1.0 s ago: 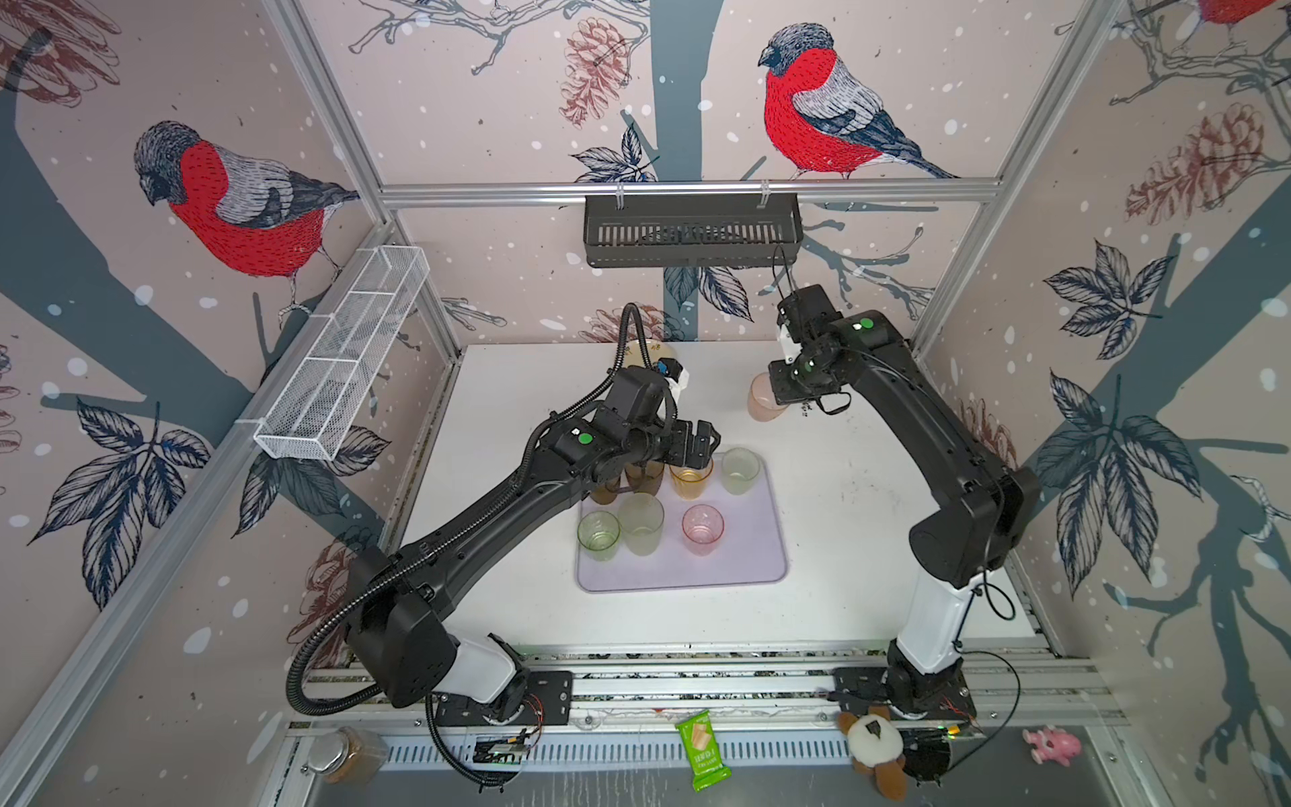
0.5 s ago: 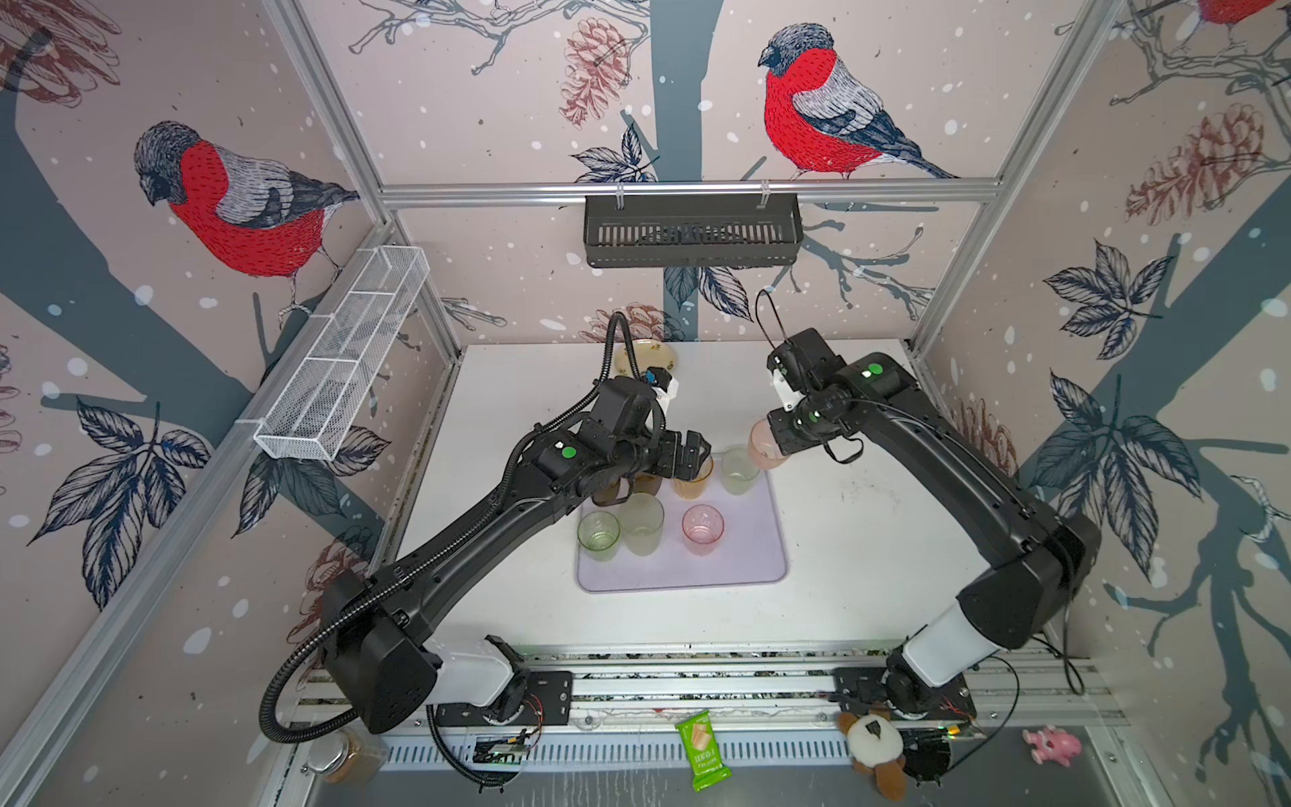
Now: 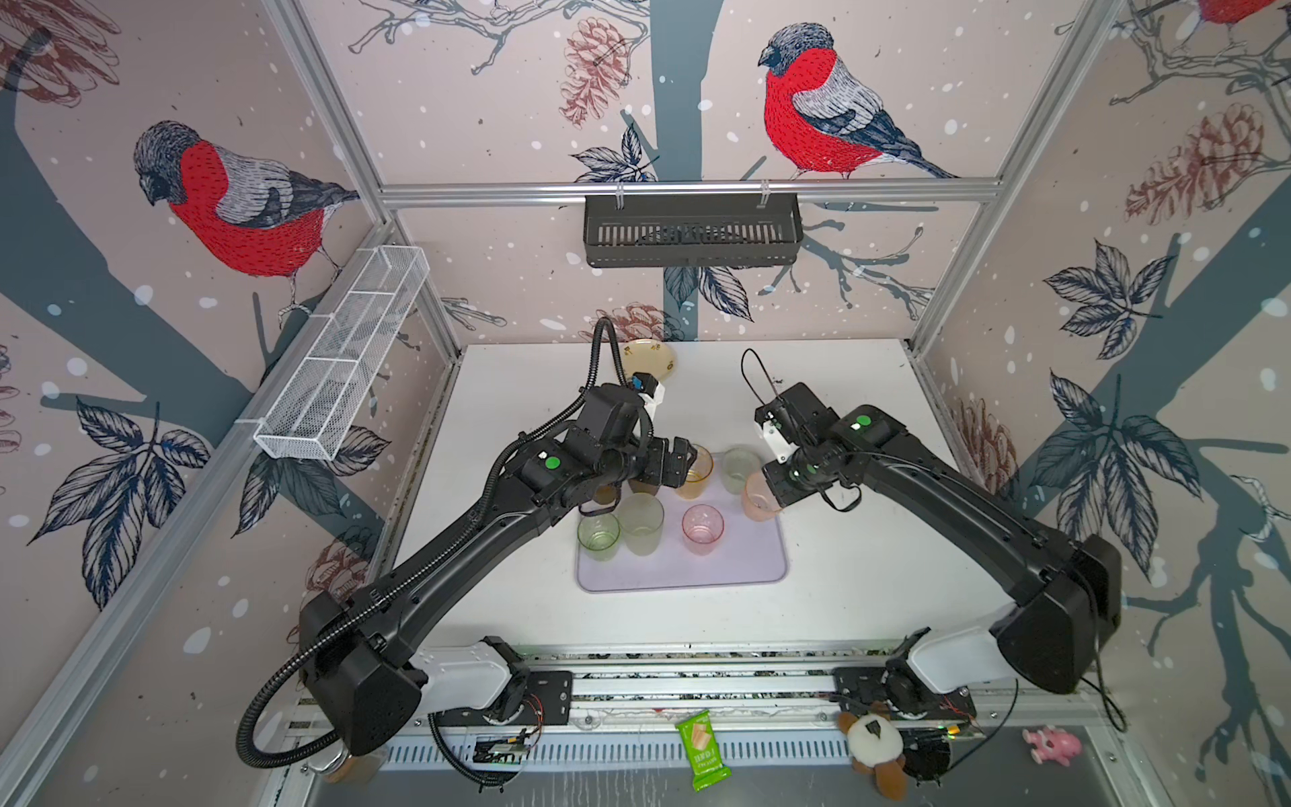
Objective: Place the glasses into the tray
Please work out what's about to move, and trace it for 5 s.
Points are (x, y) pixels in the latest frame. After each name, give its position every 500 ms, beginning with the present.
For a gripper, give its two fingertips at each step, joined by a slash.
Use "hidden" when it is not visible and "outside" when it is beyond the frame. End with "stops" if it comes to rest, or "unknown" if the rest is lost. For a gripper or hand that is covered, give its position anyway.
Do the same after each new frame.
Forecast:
pink translucent glass: (762, 494) (759, 514) (756, 525) stops
robot's left gripper: (647, 444)/(695, 454) (639, 450)/(688, 461) (638, 453)/(687, 463) (636, 453)/(686, 463) (637, 452)/(686, 462) (638, 453)/(687, 463) (639, 451)/(688, 461) (642, 448)/(691, 458) (631, 435)/(680, 440) (574, 422)/(622, 414) (488, 459)/(534, 434)
robot's right gripper: (778, 488)/(781, 486) (775, 513)/(778, 512) (772, 522)/(776, 521) (772, 522)/(775, 522) (771, 523)/(775, 522) (769, 523)/(777, 521) (765, 520)/(779, 517) (750, 494)/(781, 489) (770, 448)/(822, 449) (859, 421)/(911, 442) (930, 461)/(974, 501)

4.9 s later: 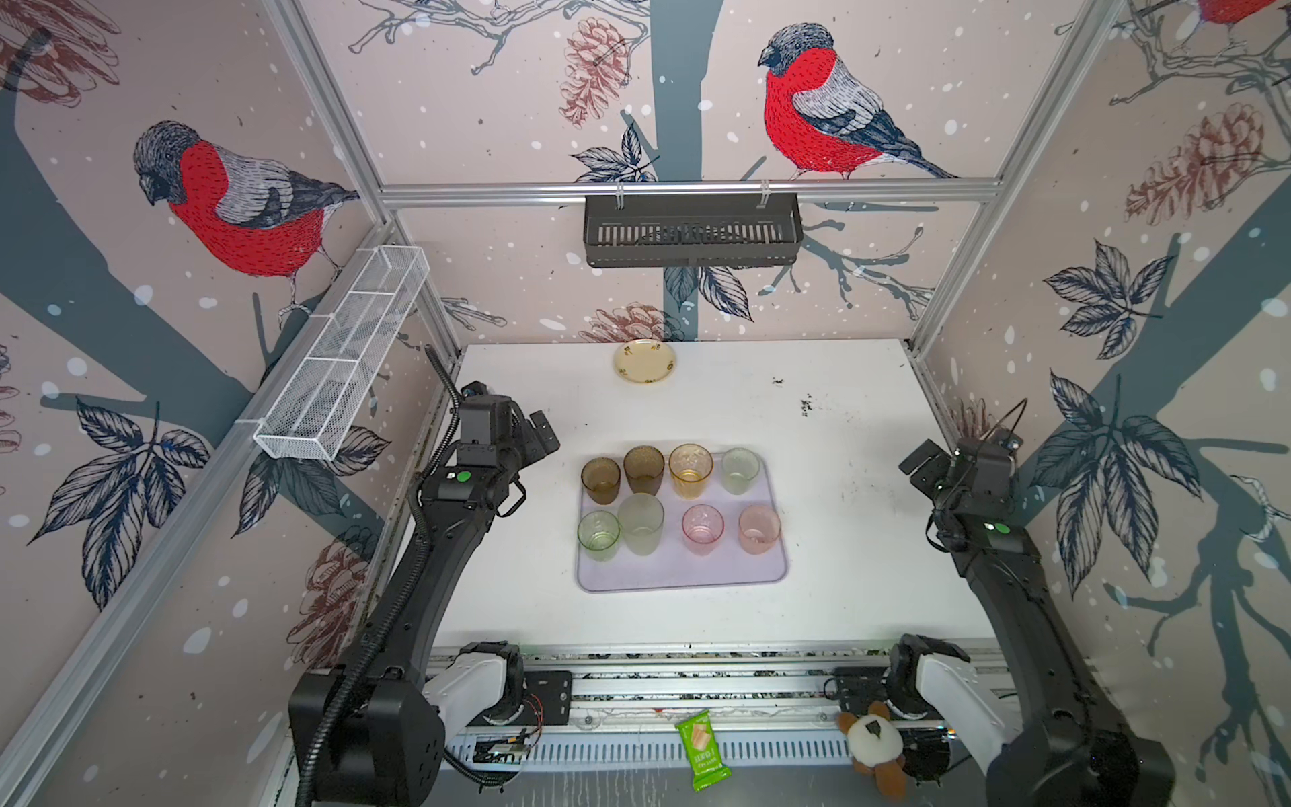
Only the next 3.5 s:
robot's left gripper: (499, 448)/(545, 424) (462, 494)/(510, 469) (470, 471)/(516, 449) (473, 467)/(522, 449) (480, 466)/(530, 452) stops
robot's right gripper: (922, 450)/(968, 488) (919, 474)/(964, 508) (900, 464)/(948, 492) (883, 441)/(931, 463) (874, 441)/(925, 461) (882, 444)/(933, 466) (871, 446)/(923, 463) (870, 447)/(922, 464)

